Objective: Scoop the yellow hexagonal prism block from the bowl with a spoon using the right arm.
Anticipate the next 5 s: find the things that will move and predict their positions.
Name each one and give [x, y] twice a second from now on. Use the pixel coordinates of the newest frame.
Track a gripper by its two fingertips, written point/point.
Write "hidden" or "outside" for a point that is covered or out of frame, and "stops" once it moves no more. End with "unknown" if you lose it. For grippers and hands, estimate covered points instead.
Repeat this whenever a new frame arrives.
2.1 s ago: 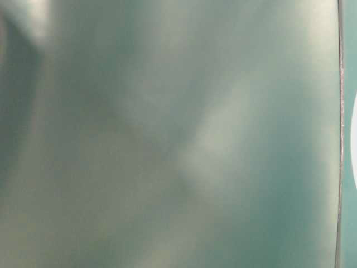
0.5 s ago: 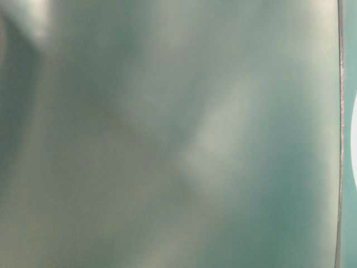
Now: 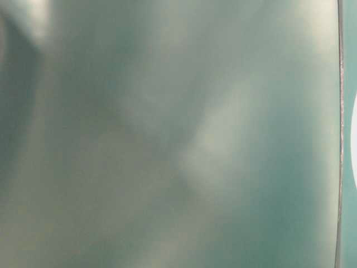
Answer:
robot's right gripper: outside outside outside outside outside outside outside outside outside outside [322, 9]/[319, 22]

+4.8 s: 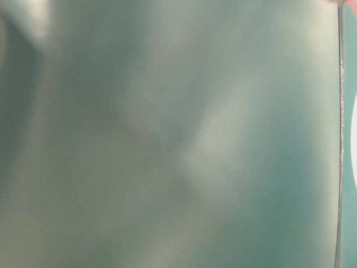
red plastic spoon: [351, 4] [329, 50] [345, 65] [351, 65] [355, 66] hidden hidden hidden [317, 121] [198, 125] [170, 112]
yellow hexagonal block: hidden hidden hidden hidden hidden hidden hidden hidden [321, 166] [190, 149] [163, 132]
robot's right gripper: outside/[338, 3] [300, 32]/[302, 39] [330, 62]/[328, 65] [345, 61]/[340, 62] outside outside outside/[354, 128] [355, 126]/[349, 118] [311, 109]/[309, 105] [157, 85]/[171, 87] [134, 68]/[150, 72]

